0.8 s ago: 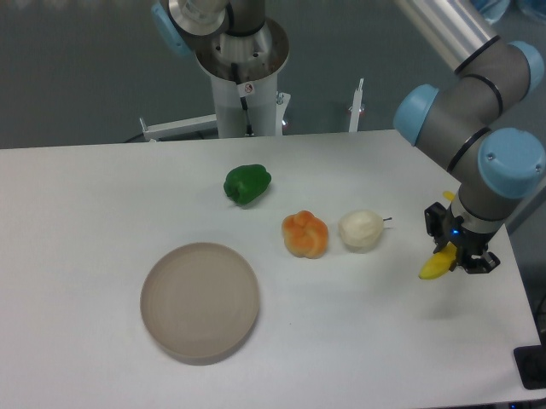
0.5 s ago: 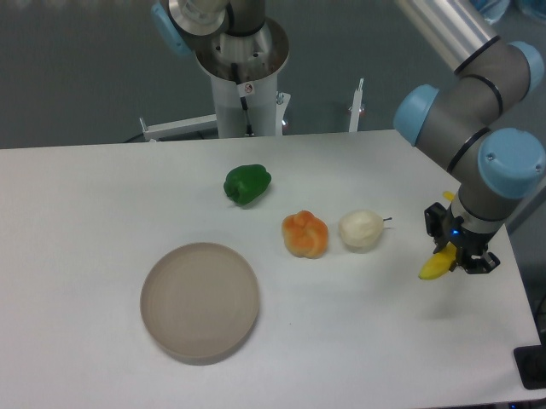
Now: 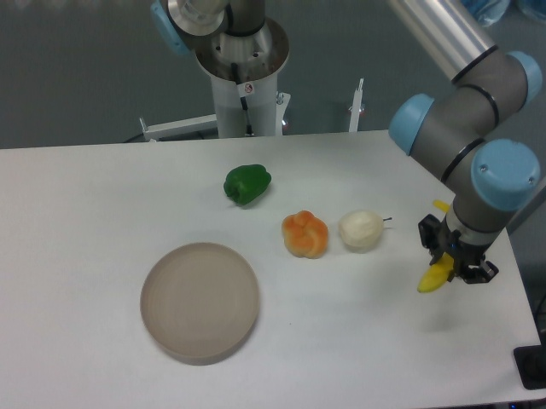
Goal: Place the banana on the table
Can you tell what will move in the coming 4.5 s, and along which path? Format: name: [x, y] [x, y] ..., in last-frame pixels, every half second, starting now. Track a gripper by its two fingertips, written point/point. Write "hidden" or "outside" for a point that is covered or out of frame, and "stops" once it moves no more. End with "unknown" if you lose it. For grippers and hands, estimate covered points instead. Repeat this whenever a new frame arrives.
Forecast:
yellow banana: [445, 251] [432, 279] [397, 289] [362, 299] [325, 308] [321, 313] stops
gripper: [444, 269]/[444, 269] [433, 306]/[433, 306] [413, 316]/[413, 316] [374, 323]/[374, 323] [334, 330]/[332, 329] [344, 336]/[303, 327] [369, 332]/[320, 317] [432, 297]/[386, 270] [482, 262]/[440, 230] [486, 260]/[445, 228]

